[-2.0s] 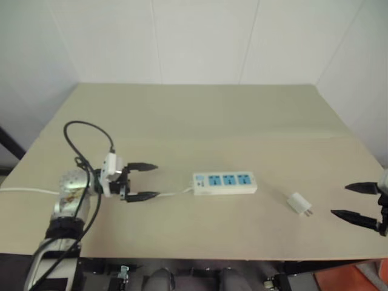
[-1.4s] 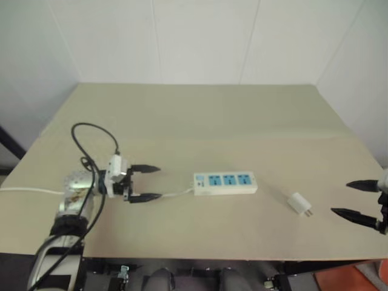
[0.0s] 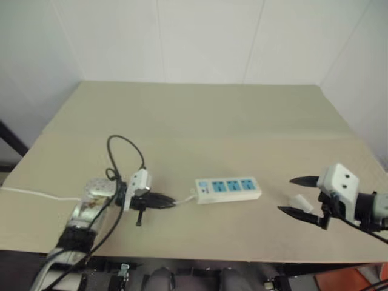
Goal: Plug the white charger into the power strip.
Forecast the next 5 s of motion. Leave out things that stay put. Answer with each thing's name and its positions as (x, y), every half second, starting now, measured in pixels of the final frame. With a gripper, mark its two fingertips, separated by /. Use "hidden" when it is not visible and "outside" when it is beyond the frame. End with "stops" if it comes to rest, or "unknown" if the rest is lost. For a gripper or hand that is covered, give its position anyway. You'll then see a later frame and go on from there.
white power strip with blue sockets: (228, 190) (228, 192) (227, 192) (227, 192) (227, 192) (227, 195) (223, 199) (224, 205) stops
left gripper: (176, 201)/(176, 205) (184, 195)/(186, 207) (194, 184)/(197, 205) (202, 179)/(205, 205) (206, 181)/(209, 207) (206, 182)/(208, 204) (202, 185)/(202, 208) (203, 189)/(202, 213) stops
right gripper: (289, 181)/(277, 207) (289, 183)/(276, 208) (289, 186)/(276, 210) (289, 186)/(275, 209) (290, 184)/(275, 207) (292, 180)/(276, 204) (296, 177)/(283, 200) (295, 180)/(282, 195) (291, 193)/(283, 200) (291, 199)/(285, 205) (289, 200)/(287, 205)

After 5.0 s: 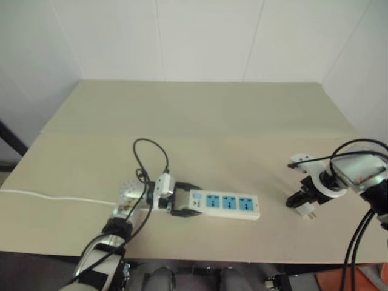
white charger: (303, 206) (301, 199) (255, 172) (230, 170) (217, 180) (209, 186) (210, 189) (210, 190) (213, 192) stops
right gripper: (289, 200)/(287, 205) (288, 194)/(285, 199) (248, 163)/(243, 171) (225, 159)/(220, 169) (212, 169)/(208, 179) (203, 176)/(199, 186) (205, 178)/(201, 189) (204, 180)/(201, 190) (207, 182)/(204, 193) (207, 185)/(205, 196) (206, 186)/(203, 197)

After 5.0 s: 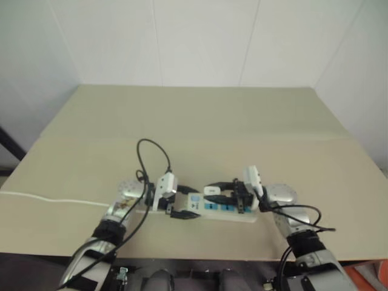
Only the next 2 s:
left gripper: (200, 192)/(201, 216) (198, 192)/(199, 216) (198, 191)/(199, 215) (190, 188)/(187, 215) (158, 189)/(155, 217)
right gripper: (206, 186)/(203, 197) (204, 186)/(201, 196) (209, 178)/(205, 202) (223, 179)/(220, 205) (274, 183)/(273, 211)

